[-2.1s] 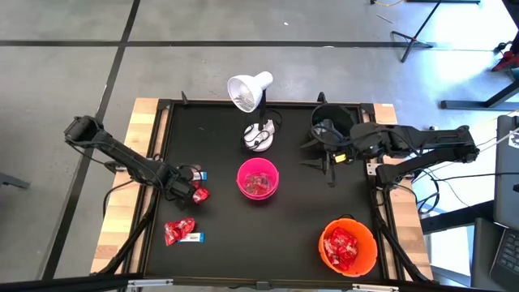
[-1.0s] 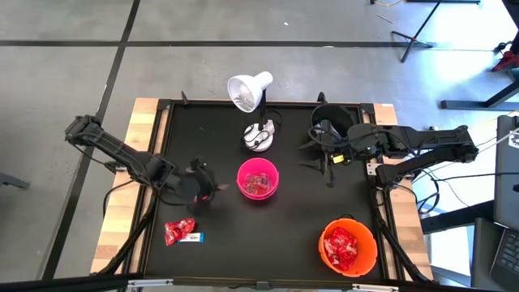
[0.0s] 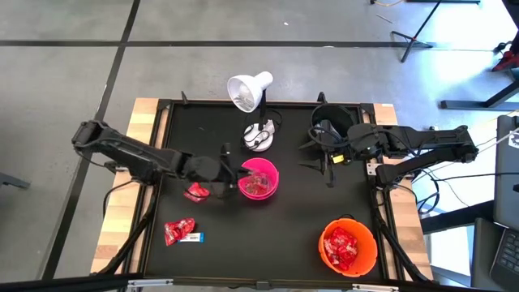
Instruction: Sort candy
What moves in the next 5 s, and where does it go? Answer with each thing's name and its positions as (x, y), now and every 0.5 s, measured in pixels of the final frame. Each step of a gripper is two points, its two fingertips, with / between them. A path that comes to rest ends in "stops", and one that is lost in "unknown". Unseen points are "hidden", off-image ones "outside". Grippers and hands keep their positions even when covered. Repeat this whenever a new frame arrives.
left gripper: (251, 170)/(251, 174) (241, 167)/(241, 173) (232, 163)/(231, 172) (220, 162)/(219, 172) (205, 165)/(203, 174) (202, 166)/(201, 174) (207, 165)/(206, 171) (212, 165)/(212, 168) (230, 173)/(230, 176) (249, 181)/(249, 183) (255, 179)/(255, 183)
right gripper: (298, 148)/(298, 164) (298, 148)/(298, 164) (298, 148)/(298, 164) (297, 148)/(298, 164) (297, 148)/(298, 164) (295, 150)/(296, 165) (292, 152)/(293, 167) (289, 154)/(290, 168) (291, 166)/(294, 180) (293, 177)/(297, 193) (292, 174)/(295, 190)

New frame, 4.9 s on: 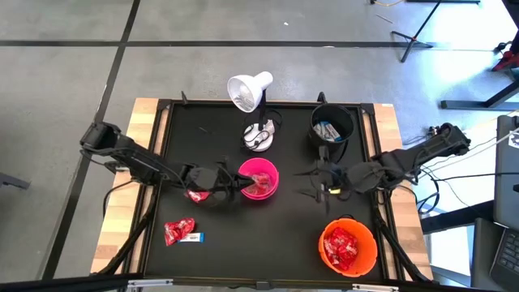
red candy packet: (196, 193) (196, 193) (196, 193) hidden (196, 193) (197, 194) (199, 196) (210, 199) (230, 199) (240, 203) (245, 210)
left gripper: (255, 180)/(255, 182) (255, 177)/(256, 184) (238, 180)/(238, 191) (206, 185)/(204, 198) (199, 188)/(195, 200) (199, 190)/(196, 200) (200, 194)/(199, 199) (210, 199)/(210, 202) (228, 202)/(227, 205) (238, 208)/(238, 211) (243, 216)/(243, 218)
right gripper: (292, 174)/(295, 191) (291, 174)/(294, 189) (291, 174)/(293, 189) (292, 174)/(294, 189) (293, 174)/(294, 189) (293, 174)/(294, 189) (293, 174)/(294, 189) (289, 174)/(289, 189) (278, 175)/(279, 189) (266, 183)/(268, 196) (253, 194)/(255, 208)

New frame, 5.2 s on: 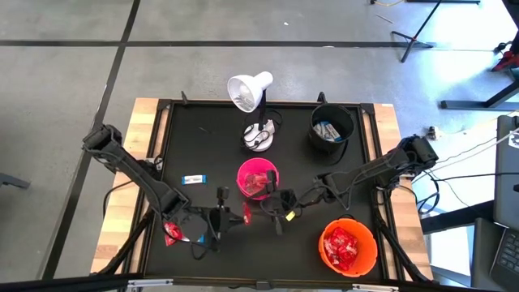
red candy packet: (247, 213) (250, 216) (252, 216) (253, 213) (260, 211) (282, 213) (320, 225) (335, 238) (341, 239) stops
left gripper: (246, 219)/(246, 221) (248, 220)/(248, 223) (248, 219)/(248, 222) (248, 215)/(249, 220) (244, 207)/(245, 217) (238, 195)/(239, 209) (239, 191)/(241, 205) (241, 189)/(242, 203) (241, 190)/(243, 204) (242, 191)/(244, 204) (239, 193)/(240, 206)
right gripper: (248, 199)/(251, 213) (248, 205)/(253, 218) (251, 210)/(255, 218) (253, 211)/(254, 215) (260, 210)/(261, 213) (283, 210)/(284, 213) (320, 222)/(322, 225) (336, 234)/(338, 237) (340, 235)/(343, 239) (339, 233)/(344, 243) (340, 230)/(345, 247)

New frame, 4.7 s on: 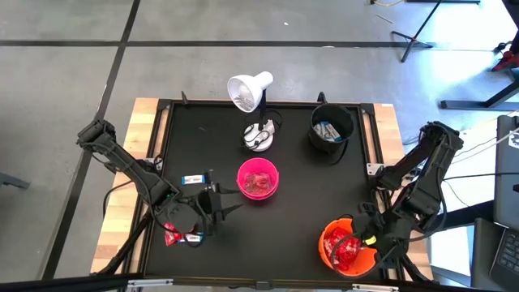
red candy packet: (185, 226) hidden hidden hidden hidden hidden hidden hidden (224, 224) (243, 237) (251, 244)
left gripper: (242, 191)/(244, 204) (236, 195)/(237, 208) (214, 203)/(214, 216) (198, 210)/(198, 223) (194, 215)/(194, 226) (190, 219)/(190, 230) (188, 221)/(188, 229) (198, 219)/(199, 223) (221, 225)/(222, 228) (241, 241)/(242, 245) (251, 247)/(252, 251)
right gripper: (339, 232)/(345, 244) (340, 229)/(345, 249) (340, 227)/(344, 252) (340, 226)/(343, 252) (340, 226)/(343, 252) (340, 226)/(343, 252) (340, 226)/(343, 252) (337, 235)/(343, 254) (328, 245)/(335, 258) (300, 229)/(307, 241) (281, 225)/(287, 235)

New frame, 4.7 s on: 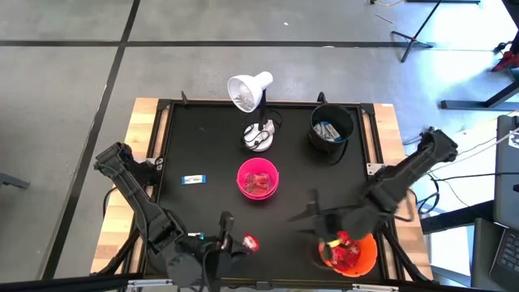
red candy packet: (250, 243) (252, 245) (255, 247) (259, 247) (268, 235) (301, 216) (328, 227) (338, 237) (341, 240) stops
left gripper: (249, 248)/(250, 251) (252, 246)/(253, 250) (256, 244)/(256, 249) (257, 238)/(257, 244) (248, 218)/(248, 229) (223, 195)/(226, 207) (218, 200)/(225, 212) (235, 207)/(242, 221) (247, 213)/(247, 222) (242, 212)/(241, 220) (205, 216)/(204, 227)
right gripper: (288, 221)/(295, 232) (276, 228)/(282, 237) (265, 236)/(268, 242) (258, 240)/(259, 244) (269, 230)/(270, 233) (303, 214)/(304, 217) (329, 223)/(330, 226) (339, 231)/(341, 234) stops

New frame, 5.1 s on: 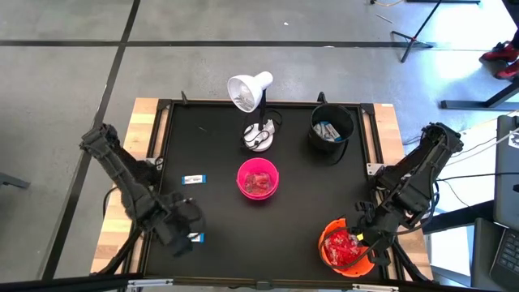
red candy packet: hidden hidden (169, 237) hidden hidden (187, 231) (207, 230) (225, 241) (244, 220) (256, 197) (258, 196)
left gripper: (195, 217)/(195, 229) (182, 224)/(183, 236) (171, 229)/(172, 241) (169, 233)/(170, 240) (172, 234)/(173, 237) (185, 230)/(186, 233) (204, 230)/(204, 233) (221, 239)/(221, 242) (240, 219)/(240, 222) (251, 196)/(251, 199) (252, 195)/(252, 197)
right gripper: (341, 232)/(344, 237) (341, 232)/(344, 238) (339, 231)/(344, 240) (335, 226)/(342, 243) (335, 226)/(342, 243) (334, 225)/(341, 241) (328, 220)/(333, 236) (320, 210)/(322, 227) (296, 197)/(294, 217) (269, 188)/(265, 208) (262, 192)/(259, 204)

